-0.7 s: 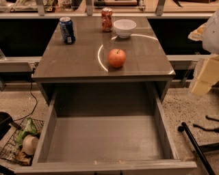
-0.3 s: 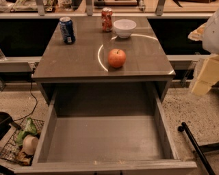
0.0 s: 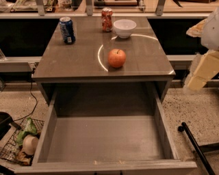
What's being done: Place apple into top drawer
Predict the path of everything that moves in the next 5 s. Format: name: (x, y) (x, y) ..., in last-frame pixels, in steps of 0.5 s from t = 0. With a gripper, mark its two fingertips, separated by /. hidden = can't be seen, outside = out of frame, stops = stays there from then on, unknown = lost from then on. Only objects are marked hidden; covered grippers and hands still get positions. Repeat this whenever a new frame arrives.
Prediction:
red apple: (117, 58) (117, 58) (117, 58) (117, 58) (117, 58) (117, 58) (117, 58) (117, 58) (115, 58) (113, 59) (110, 59)
robot gripper: (187, 92)/(187, 33) (171, 78)/(180, 25) (155, 67)/(170, 21) (143, 60)/(161, 20) (137, 59)/(154, 23) (128, 61)/(144, 28) (121, 64)/(137, 35) (116, 67)/(130, 41) (109, 71)/(121, 45) (104, 71)/(112, 50) (103, 69)/(109, 52)

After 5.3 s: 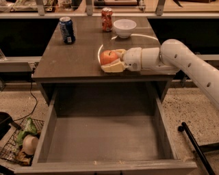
red apple: (109, 59) (107, 57) (105, 55) (105, 59) (110, 77) (113, 92) (113, 100) (112, 110) (108, 125) (106, 129) (105, 130)
robot gripper: (102, 68)/(108, 52) (100, 67)/(106, 49) (98, 65)/(104, 47) (98, 70)/(104, 50) (103, 88)/(109, 68) (106, 103)/(112, 83) (107, 111)/(112, 91) (105, 121)/(111, 101) (101, 136)/(108, 116) (99, 140)/(107, 120) (99, 140)/(106, 121)

